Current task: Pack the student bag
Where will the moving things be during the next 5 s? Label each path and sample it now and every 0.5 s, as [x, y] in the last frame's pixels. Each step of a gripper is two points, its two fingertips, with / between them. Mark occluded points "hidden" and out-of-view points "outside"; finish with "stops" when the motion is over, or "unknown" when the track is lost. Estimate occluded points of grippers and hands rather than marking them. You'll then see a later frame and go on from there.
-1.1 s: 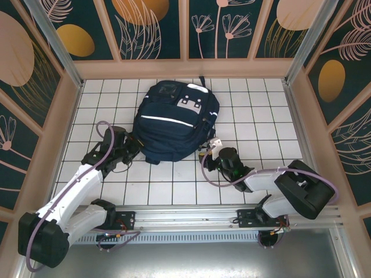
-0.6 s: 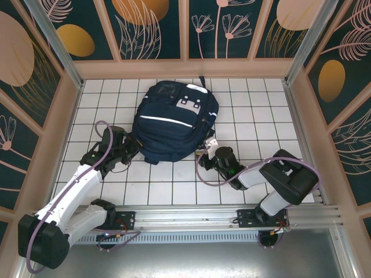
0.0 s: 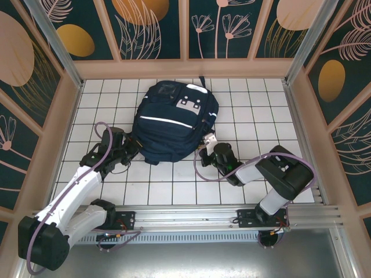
navy blue backpack: [174, 121] [174, 122] [175, 122] [181, 121] [182, 124] stops
robot's left gripper: [138, 147]/[138, 147] [137, 147]/[137, 147] [140, 149]/[140, 149] [168, 157]/[169, 157] [165, 163]/[177, 159] [133, 115]/[156, 113] [92, 132]/[111, 123] [91, 133]/[111, 126] [98, 128]/[118, 125] stops
robot's right gripper: [200, 147]/[200, 147] [207, 144]/[207, 143] [204, 141]/[210, 139] [227, 131]/[236, 131] [225, 132]/[245, 131] [232, 110]/[255, 111] [258, 116]/[279, 122] [257, 127]/[276, 133] [254, 125]/[273, 130] [253, 121]/[272, 124] [251, 122]/[270, 125]

